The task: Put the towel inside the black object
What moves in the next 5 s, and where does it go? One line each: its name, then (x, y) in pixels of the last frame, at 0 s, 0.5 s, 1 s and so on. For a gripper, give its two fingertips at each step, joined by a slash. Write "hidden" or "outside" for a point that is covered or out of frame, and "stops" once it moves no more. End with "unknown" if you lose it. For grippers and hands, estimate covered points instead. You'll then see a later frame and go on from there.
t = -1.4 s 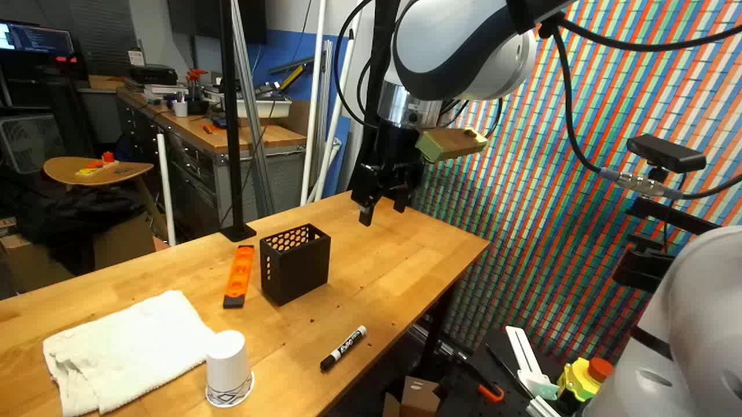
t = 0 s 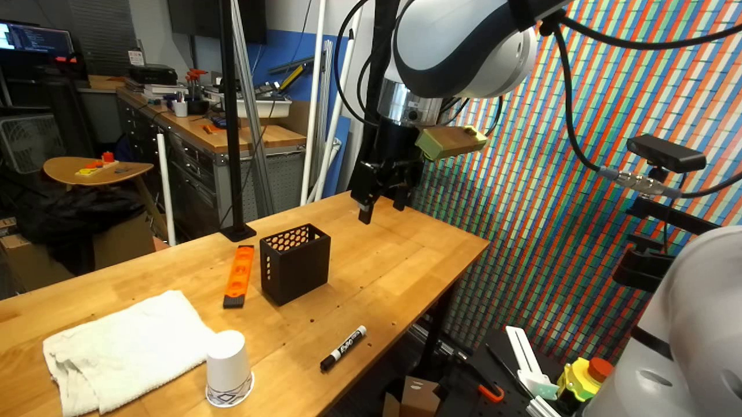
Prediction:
white towel: (130, 351) (130, 351) (130, 351) (130, 351) (130, 351) (129, 352) (123, 357) (120, 362) (152, 362) (155, 328) (198, 241)
white paper cup: (228, 370) (228, 370) (228, 370) (228, 370) (228, 370) (228, 370) (228, 370) (230, 370) (240, 381) stops
gripper: (397, 209)/(366, 222) (381, 216)/(350, 233) (315, 216)/(281, 240) (223, 218)/(186, 245) (173, 256)/(141, 289) (143, 307)/(118, 348) (132, 341)/(113, 382) (124, 361)/(116, 377) (154, 352)/(152, 358) (158, 317)/(155, 323) (191, 214)/(188, 218)

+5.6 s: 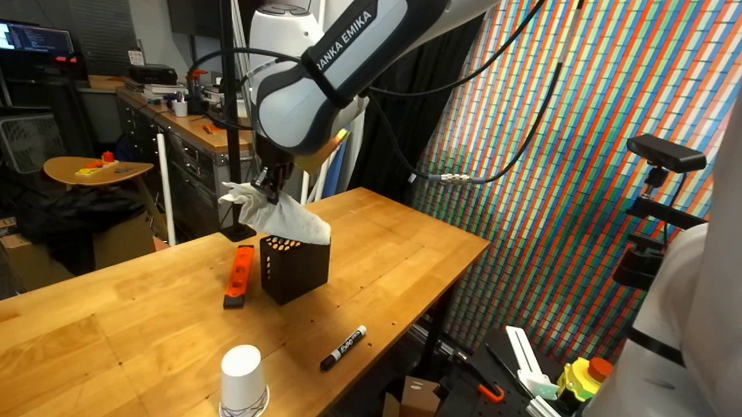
white towel: (276, 217) (306, 232) (297, 241) (296, 242) (299, 243) (293, 246) (272, 253) (254, 256) stops
black perforated container: (294, 264) (294, 264) (295, 264) (296, 264) (295, 264) (293, 266) (273, 276) (254, 285) stops
gripper: (274, 198)/(271, 201) (312, 215)/(309, 218) (289, 235)/(286, 238) (292, 240)/(288, 243) (295, 238)/(291, 241) (286, 253)/(282, 256) (252, 270)/(247, 275) (251, 241)/(227, 259) (251, 215)/(229, 236) (246, 228)/(240, 234) (256, 242)/(255, 242)

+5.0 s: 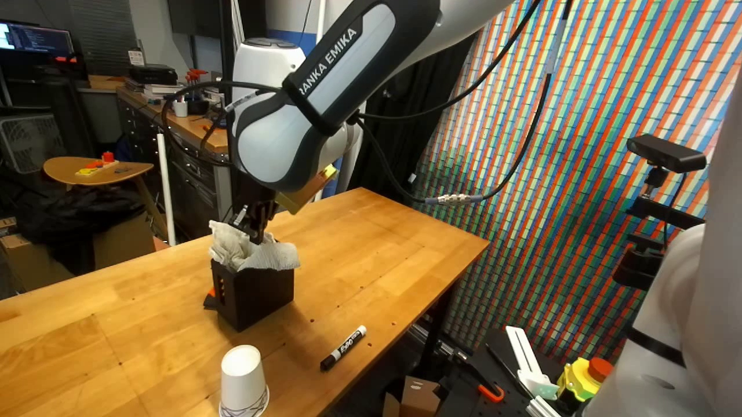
white towel: (252, 255) (251, 263) (247, 276) (245, 280) (245, 277) (245, 275) (245, 275) (245, 275) (245, 275) (250, 276) (257, 279)
gripper: (256, 242)/(255, 242) (257, 272)/(257, 272) (258, 293)/(258, 293) (257, 297)/(257, 297) (256, 279)/(256, 279) (249, 231)/(249, 231) (224, 228)/(223, 228) (218, 250)/(218, 250) (224, 260)/(224, 260) (228, 254)/(228, 254) (242, 261)/(242, 261)

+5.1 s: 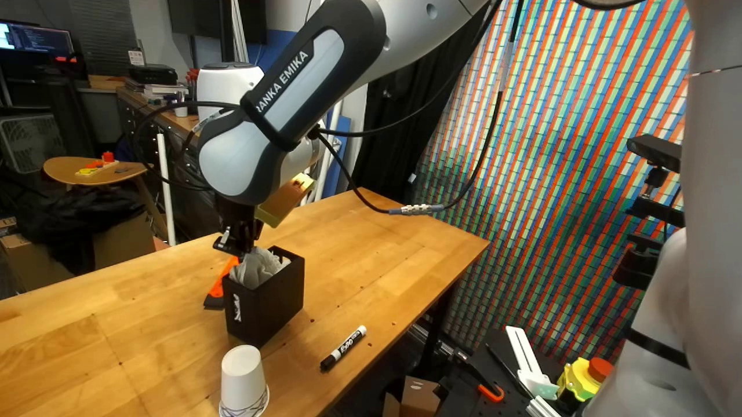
white towel: (259, 280) (259, 281) (260, 281) (260, 285) (260, 286) (260, 293) (259, 303) (261, 303) (261, 293) stops
gripper: (245, 263)/(245, 263) (246, 254)/(246, 254) (259, 256)/(259, 256) (271, 270)/(271, 271) (272, 273)/(272, 274) (267, 281)/(267, 282) (272, 305)/(271, 305) (275, 303)/(275, 304) (266, 267)/(266, 268) (250, 246)/(250, 247) (235, 254)/(235, 254)

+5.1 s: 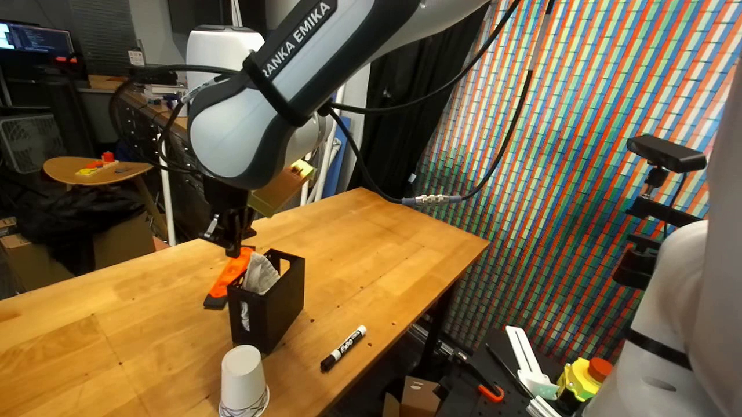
white towel: (261, 290) (261, 290) (261, 290) (261, 291) (262, 292) (262, 293) (263, 298) (264, 298) (264, 298) (263, 301) (263, 305)
gripper: (233, 255)/(233, 255) (237, 262)/(237, 262) (246, 257)/(246, 257) (254, 250)/(253, 251) (257, 258)/(257, 258) (261, 259)/(261, 259) (284, 277)/(283, 277) (285, 276)/(285, 276) (281, 276)/(281, 276) (275, 287)/(275, 288) (270, 292)/(270, 293)

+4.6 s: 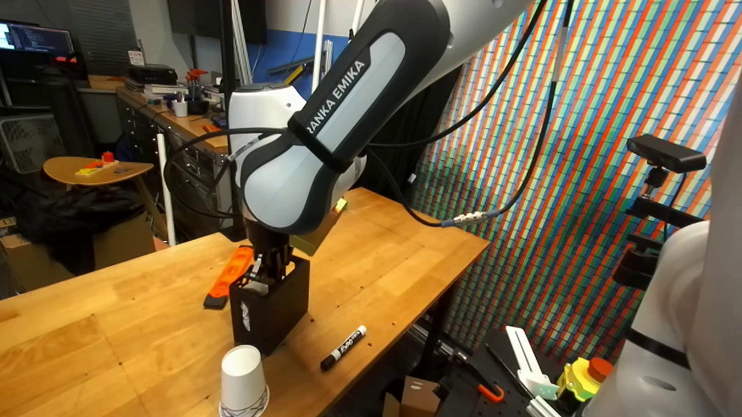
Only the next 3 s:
white towel: (263, 302) (263, 306) (255, 311) (250, 311) (249, 306) stops
black perforated container: (270, 303) (269, 304) (258, 307) stops
gripper: (275, 289)/(275, 290) (268, 294)/(268, 294) (261, 306)/(260, 306) (256, 311)/(256, 311) (249, 282)/(249, 282) (253, 247)/(245, 254) (256, 247)/(247, 255)

